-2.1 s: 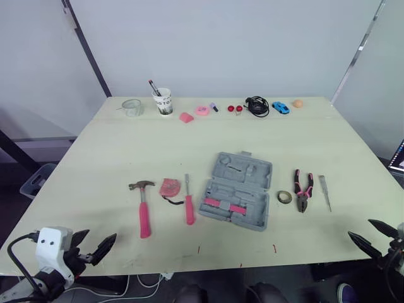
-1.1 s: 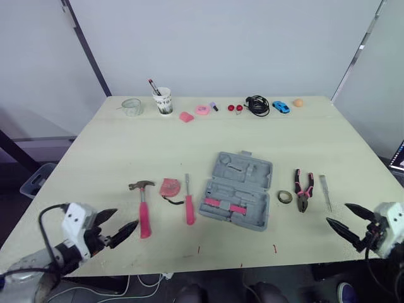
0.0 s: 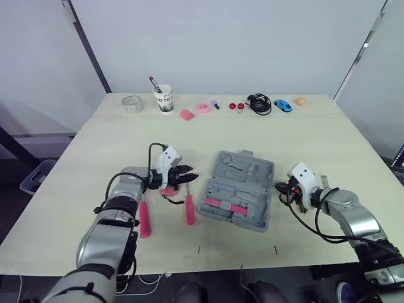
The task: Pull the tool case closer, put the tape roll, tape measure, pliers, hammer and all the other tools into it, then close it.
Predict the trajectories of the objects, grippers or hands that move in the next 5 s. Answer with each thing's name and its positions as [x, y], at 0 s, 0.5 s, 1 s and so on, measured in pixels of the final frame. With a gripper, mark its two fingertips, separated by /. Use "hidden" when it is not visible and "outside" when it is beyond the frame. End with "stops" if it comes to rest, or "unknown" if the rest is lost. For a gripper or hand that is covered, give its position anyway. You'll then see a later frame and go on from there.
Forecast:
grey tool case: [237, 191] [237, 191] [237, 191] [237, 193] [237, 198] [239, 206] [240, 218] [238, 230] [238, 235] [237, 238] [238, 240]
left gripper: [193, 169]/[199, 175] [204, 176]/[205, 178] [211, 177]/[210, 179] [211, 181]/[210, 182] [211, 187]/[211, 189] [211, 196]/[211, 198] [210, 211]/[210, 212] [208, 221]/[207, 223] [207, 226]/[206, 227] [206, 229]/[205, 230] [206, 231]/[205, 232]
right gripper: [275, 184]/[274, 186] [273, 190]/[272, 191] [266, 190]/[266, 191] [265, 191]/[265, 193] [264, 195]/[264, 196] [266, 201]/[266, 202] [267, 210]/[267, 211] [267, 220]/[267, 221] [267, 225]/[267, 226] [267, 228]/[267, 229] [267, 229]/[267, 230]

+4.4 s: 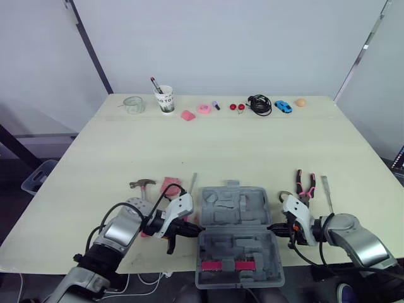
left gripper: [206, 229]/[205, 230] [206, 230]/[205, 232] [206, 232]/[205, 233] [206, 232]/[205, 234] [206, 231]/[206, 233] [206, 230]/[206, 232] [206, 229]/[206, 230] [193, 223]/[193, 225] [170, 214]/[171, 216] [148, 205]/[149, 207] [98, 230]/[122, 239]
right gripper: [267, 227]/[267, 229] [267, 229]/[267, 230] [268, 230]/[268, 231] [268, 230]/[268, 231] [268, 229]/[268, 230] [268, 229]/[268, 230] [268, 229]/[268, 230] [279, 225]/[278, 226] [297, 217]/[296, 219] [315, 210]/[313, 212] [362, 225]/[340, 236]

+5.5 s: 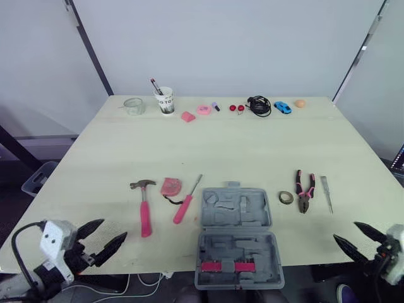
dark tape roll: [285, 197] [285, 197] [285, 197] [285, 197] [285, 197] [288, 196] [240, 187] [210, 193] [204, 200] stops
left gripper: [104, 219]/[128, 232] [133, 208]/[150, 228] [161, 197]/[173, 223] [190, 186]/[196, 218] [193, 185]/[198, 219] [191, 187]/[198, 220] [163, 192]/[179, 217] [153, 194]/[172, 216] [154, 195]/[173, 217] [155, 195]/[174, 218] [157, 194]/[175, 218]
right gripper: [353, 222]/[333, 235] [333, 213]/[317, 224] [312, 204]/[301, 213] [291, 195]/[285, 201] [288, 196]/[283, 201] [291, 194]/[286, 199] [243, 185]/[238, 190] [214, 191]/[209, 196] [207, 197]/[202, 202] stops

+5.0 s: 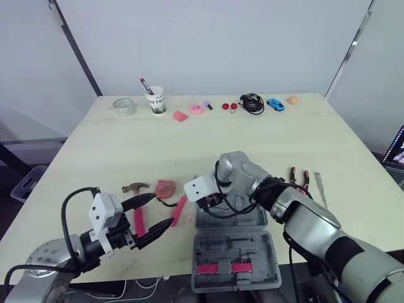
right gripper: [208, 197]/[203, 203] [209, 193]/[203, 199] [208, 193]/[203, 199] [208, 194]/[204, 199] [208, 195]/[205, 200] [208, 195]/[205, 200] [208, 196]/[205, 200] [209, 193]/[205, 201] [201, 184]/[199, 194] [203, 190]/[201, 203] [205, 191]/[202, 201]

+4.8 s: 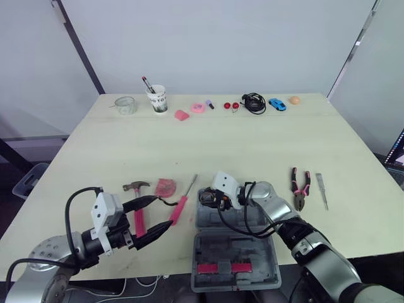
pink tape measure: [165, 189] [165, 189] [165, 189] [165, 189] [167, 188] [168, 187] [170, 187] [172, 185] [172, 185] [171, 187] [170, 190]
left gripper: [158, 197]/[174, 220] [158, 197]/[174, 220] [157, 197]/[174, 220] [152, 199]/[169, 221] [127, 212]/[147, 229] [108, 221]/[130, 234] [115, 217]/[137, 227] [126, 199]/[153, 200] [154, 200]/[171, 198] [161, 204]/[171, 202] [161, 208]/[167, 207]
right gripper: [205, 191]/[202, 203] [205, 193]/[201, 199] [207, 184]/[204, 191] [223, 181]/[218, 189] [291, 199]/[275, 208] [342, 211]/[320, 223] [332, 205]/[311, 219] [296, 190]/[284, 213] [279, 184]/[270, 211] [272, 183]/[264, 212] [266, 182]/[259, 213]

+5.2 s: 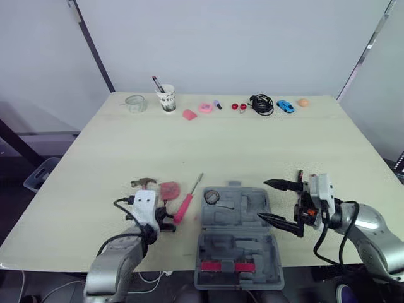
pink tape measure: [169, 191] [164, 220] [165, 232] [165, 232] [165, 232] [165, 232] [165, 232] [165, 232] [166, 232] [182, 209] [201, 194]
left gripper: [161, 209]/[165, 208] [161, 240]/[164, 240] [157, 252]/[160, 253] [151, 231]/[165, 247] [157, 221]/[170, 243] [163, 220]/[174, 243] [163, 221]/[173, 244] [167, 222]/[175, 241] [169, 222]/[176, 242] [187, 198]/[188, 222] [209, 183]/[207, 208]
right gripper: [263, 182]/[257, 213] [258, 194]/[256, 230] [258, 197]/[256, 232] [259, 196]/[256, 230] [258, 197]/[255, 231] [257, 198]/[253, 232] [255, 199]/[251, 234] [254, 199]/[250, 233] [253, 201]/[251, 237] [253, 193]/[248, 221] [253, 189]/[246, 211]

